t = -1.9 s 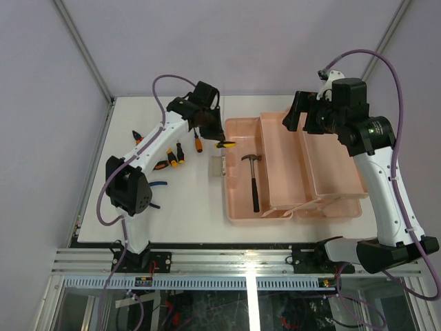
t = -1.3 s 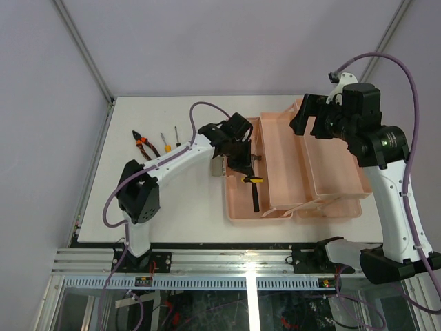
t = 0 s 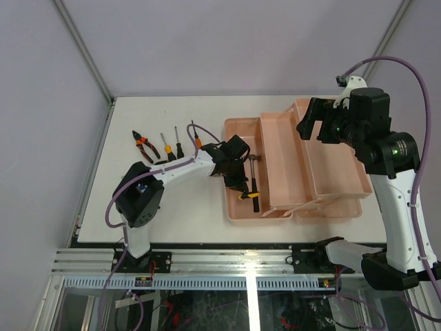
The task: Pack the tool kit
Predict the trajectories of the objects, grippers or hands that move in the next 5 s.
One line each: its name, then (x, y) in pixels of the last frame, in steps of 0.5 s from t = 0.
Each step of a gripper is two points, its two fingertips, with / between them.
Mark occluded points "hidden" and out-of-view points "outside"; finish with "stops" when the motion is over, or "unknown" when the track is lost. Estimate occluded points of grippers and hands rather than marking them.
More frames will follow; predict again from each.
orange and black pliers: (145, 146) (145, 146) (145, 146) (145, 146) (145, 146) (145, 146) (144, 146) (151, 131) (177, 110) (207, 90) (209, 88)
robot's left gripper: (246, 191)/(247, 191) (245, 192)/(254, 190) (235, 164)/(247, 162) (144, 149)/(161, 136) (138, 156)/(153, 144) (138, 160)/(150, 151) (143, 158)/(144, 157) (147, 148)/(149, 147) (174, 109)/(176, 109) (198, 106)/(200, 105) (202, 104)/(203, 104)
robot's right gripper: (298, 126)/(325, 128) (300, 124)/(327, 125) (301, 124)/(328, 125) (274, 112)/(298, 111) (221, 104)/(243, 98) (214, 112)/(236, 106) (216, 113)/(238, 106) (217, 115)/(238, 108) (221, 111)/(243, 105) (211, 102)/(231, 100) (212, 93)/(229, 96)

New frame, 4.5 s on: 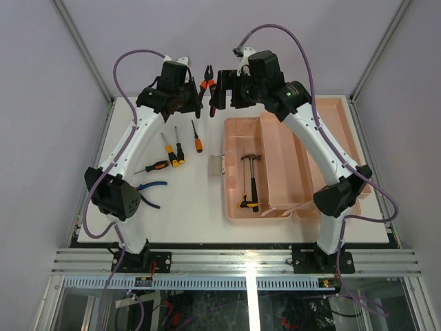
orange and black pliers: (207, 90) (209, 88) (212, 87) (259, 92) (287, 109) (286, 140) (278, 141) (275, 141) stops
robot's left gripper: (198, 106)/(200, 105) (202, 104)/(204, 104) (205, 105)/(207, 104) (188, 99)/(211, 93) (177, 109)/(198, 101) (178, 110)/(200, 103) (179, 112)/(200, 105) (180, 113)/(201, 106) (176, 120)/(197, 112) (148, 170)/(166, 154) (146, 200)/(159, 183)
robot's right gripper: (211, 102)/(231, 100) (212, 93)/(228, 96) (213, 94)/(216, 95) (254, 91)/(259, 93) (289, 122)/(295, 122) (287, 143)/(292, 143) (276, 138)/(281, 139) (274, 140)/(280, 140) (273, 133)/(286, 133) (282, 107)/(303, 105) (282, 112)/(303, 110)

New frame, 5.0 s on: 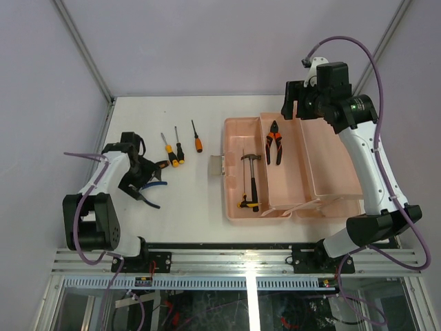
blue-handled cutting pliers: (147, 192) (147, 192) (147, 188) (165, 152) (206, 135) (215, 134) (219, 134) (232, 131) (261, 124) (282, 145) (287, 159)
robot's left gripper: (146, 198)/(159, 180) (148, 212)/(156, 200) (152, 202)/(152, 201) (167, 167)/(168, 166) (200, 149)/(201, 149) (209, 149)/(210, 149) (212, 150)/(213, 149) (205, 147)/(223, 144) (183, 137)/(204, 130) stops
robot's right gripper: (282, 111)/(304, 110) (282, 112)/(303, 110) (281, 109)/(303, 107) (256, 115)/(273, 110) (221, 124)/(235, 118) (215, 132)/(229, 126) (220, 136)/(227, 132) (226, 134)/(229, 132) (263, 124)/(267, 123) (294, 145)/(298, 144) (292, 161)/(296, 160)

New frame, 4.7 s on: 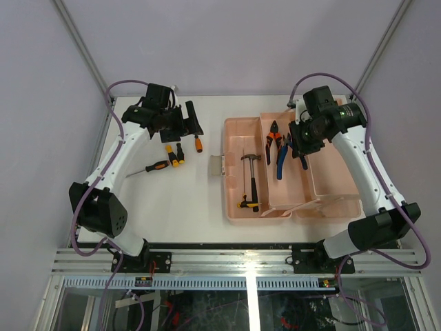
blue-handled cutting pliers: (290, 154) (285, 163) (284, 167) (284, 170) (285, 172) (285, 172) (287, 170) (289, 168) stops
robot's left gripper: (182, 139)/(203, 133) (183, 139)/(203, 133) (184, 139)/(203, 133) (184, 139)/(204, 133) (184, 141)/(204, 135) (184, 142)/(204, 137) (184, 143)/(203, 137) (185, 143)/(204, 137) (185, 144)/(204, 138) (186, 144)/(205, 139) (162, 148)/(181, 141)
robot's right gripper: (294, 156)/(298, 155) (290, 165)/(294, 164) (285, 169)/(289, 168) (280, 164)/(292, 160) (282, 152)/(293, 150) (281, 154)/(291, 151) (277, 149)/(284, 147) (285, 143)/(285, 143) (280, 143)/(289, 141) (281, 150)/(289, 148) (273, 121)/(282, 120)

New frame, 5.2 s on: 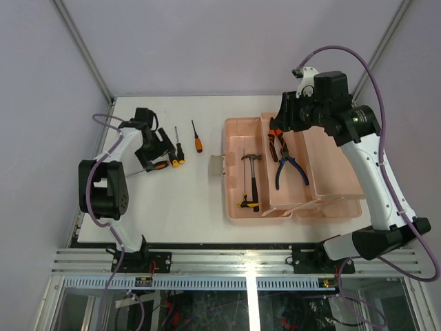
large black and orange screwdriver: (150, 168) (150, 168) (150, 168) (151, 165) (160, 121) (213, 102) (263, 118) (313, 135) (327, 141) stops
robot's left gripper: (156, 166)/(173, 155) (154, 172)/(163, 154) (153, 175)/(158, 157) (158, 165)/(159, 163) (156, 135)/(158, 132) (256, 107)/(259, 106) (311, 138)/(314, 137) (330, 146)/(334, 145) (328, 147)/(332, 146) stops
robot's right gripper: (273, 123)/(284, 121) (278, 130)/(290, 128) (276, 128)/(292, 126) (277, 126)/(293, 124) (276, 125)/(296, 122) (308, 102)/(337, 104) (354, 91)/(389, 102) (349, 99)/(383, 109) (333, 106)/(356, 113) (331, 104)/(353, 112) (320, 110)/(339, 116)

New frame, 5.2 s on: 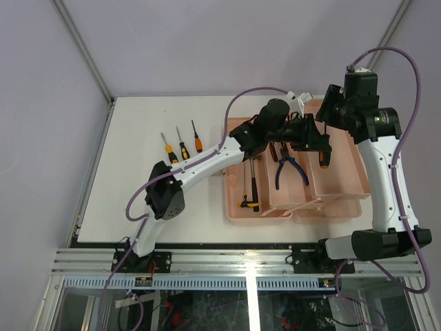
large black and orange screwdriver: (325, 142) (329, 141) (335, 139) (337, 149) (337, 152) (341, 152) (347, 151) (349, 150) (349, 150) (349, 150) hidden
yellow-handled flat screwdriver: (170, 152) (170, 152) (170, 152) (170, 152) (170, 152) (170, 152) (170, 152) (168, 147) (174, 134) (229, 97) (249, 97)
robot's left gripper: (325, 146)/(329, 146) (308, 137)/(322, 134) (246, 108)/(258, 101) (201, 110)/(215, 103) (189, 117)/(203, 110) (177, 141)/(192, 131) (161, 159)/(176, 149) (163, 164)/(172, 159) (171, 135)/(176, 132) (231, 115)/(236, 115) (247, 113)/(252, 114)
robot's right gripper: (318, 114)/(330, 118) (326, 116)/(326, 116) (336, 115)/(336, 115) (331, 129)/(331, 129) (329, 134)/(333, 133) (325, 124)/(344, 123) (338, 96)/(365, 95) (338, 101)/(365, 100) (329, 99)/(353, 98) (278, 87)/(292, 89) (250, 93)/(261, 95)

